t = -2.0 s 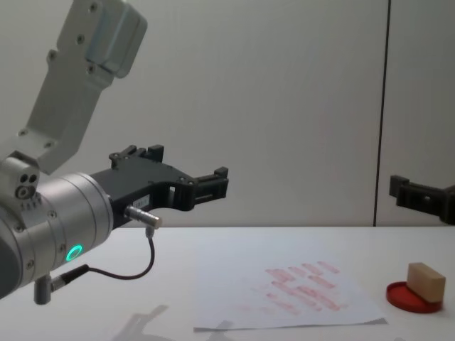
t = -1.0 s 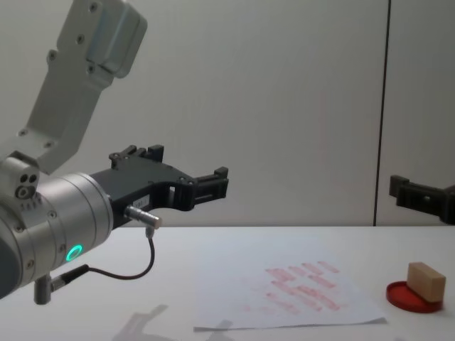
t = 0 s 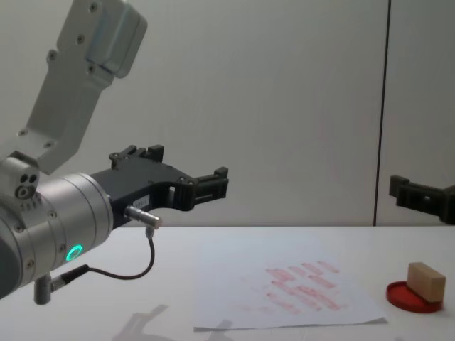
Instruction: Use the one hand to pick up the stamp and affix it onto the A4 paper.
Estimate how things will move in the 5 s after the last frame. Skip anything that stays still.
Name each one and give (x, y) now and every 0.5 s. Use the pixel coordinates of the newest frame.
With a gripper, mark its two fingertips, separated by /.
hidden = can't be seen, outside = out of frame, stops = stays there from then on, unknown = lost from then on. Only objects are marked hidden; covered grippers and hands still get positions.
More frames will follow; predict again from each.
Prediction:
wooden block stamp: (426, 282) (426, 282) (426, 282) (426, 282) (426, 282) (425, 282) (423, 284) (424, 288) (417, 272) (387, 222) (344, 219)
round red ink pad: (414, 297) (414, 297) (414, 297) (414, 297) (414, 297) (414, 297) (414, 298) (416, 300) (413, 296) (406, 294) (406, 295)
right gripper: (395, 186)/(454, 170) (411, 191)/(454, 176) (423, 212)/(454, 198) (414, 235)/(454, 223) (404, 258)/(454, 247) (406, 272)/(449, 264) (408, 275)/(426, 272) (409, 279)/(427, 276) (402, 264)/(420, 261) (373, 214)/(391, 210) (331, 210)/(348, 206)

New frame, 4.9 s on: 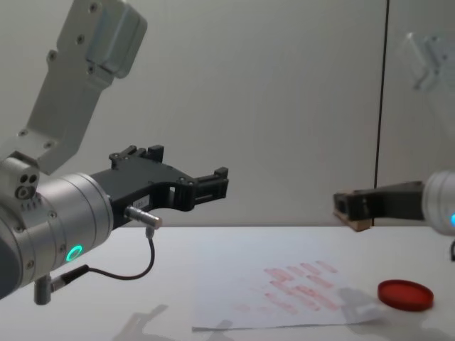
wooden block stamp: (352, 212) (314, 247) (294, 273) (282, 290) (281, 291) (282, 286) (283, 281) (297, 257) (331, 205) (363, 219) (395, 249)
right gripper: (338, 202)/(356, 199) (300, 241)/(318, 237) (280, 266)/(298, 261) (267, 283)/(285, 278) (267, 285)/(285, 280) (268, 284)/(286, 279) (269, 283)/(287, 278) (283, 261)/(301, 257) (317, 208)/(335, 204) (349, 221)/(367, 218) (381, 251)/(398, 248)

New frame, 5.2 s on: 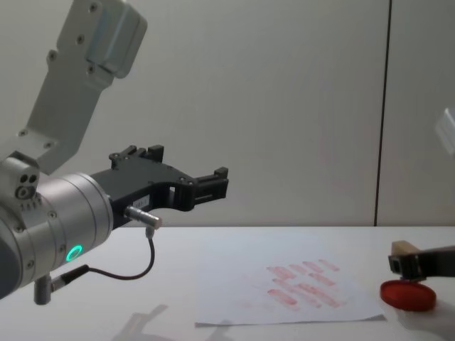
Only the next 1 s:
wooden block stamp: (407, 261) (407, 269) (407, 277)
right gripper: (393, 264)/(411, 260) (388, 253)/(425, 245) (382, 242)/(439, 230)

